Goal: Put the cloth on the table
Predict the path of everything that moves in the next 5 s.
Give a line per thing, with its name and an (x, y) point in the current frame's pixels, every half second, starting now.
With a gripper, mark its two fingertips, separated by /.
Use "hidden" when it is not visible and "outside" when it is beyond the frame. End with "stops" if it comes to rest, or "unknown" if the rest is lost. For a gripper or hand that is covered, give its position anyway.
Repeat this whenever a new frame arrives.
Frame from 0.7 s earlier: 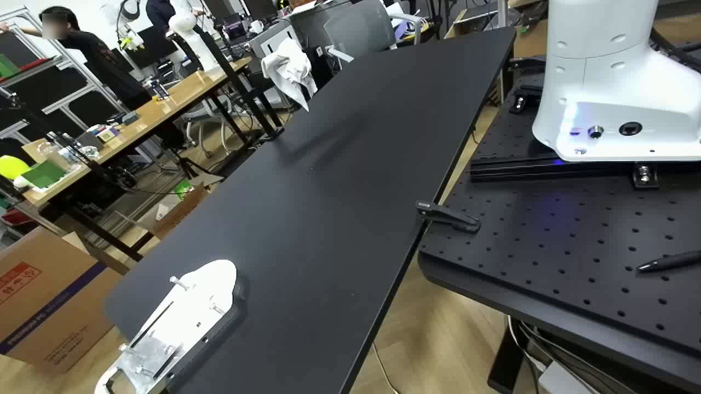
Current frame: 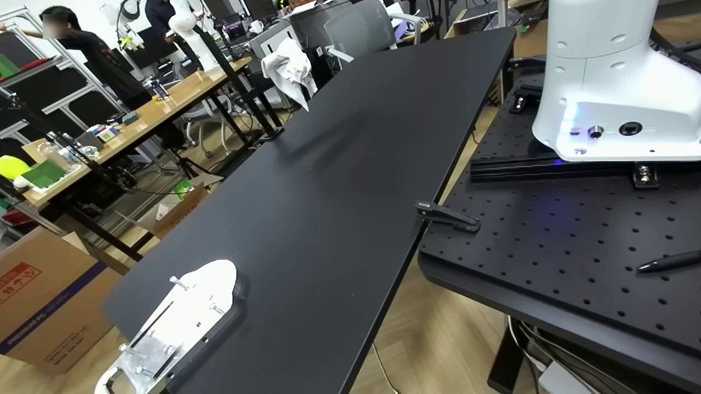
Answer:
white cloth: (289, 72) (289, 72) (289, 72) (289, 72) (289, 72) (289, 72) (290, 73) (290, 74) (303, 94) (319, 119) (332, 127)
black robot gripper: outside outside outside outside outside (284, 44)/(306, 25) (285, 48)/(300, 36) (287, 55)/(292, 52) (292, 69)/(295, 67) (298, 83)/(301, 81) (311, 97)/(315, 95)

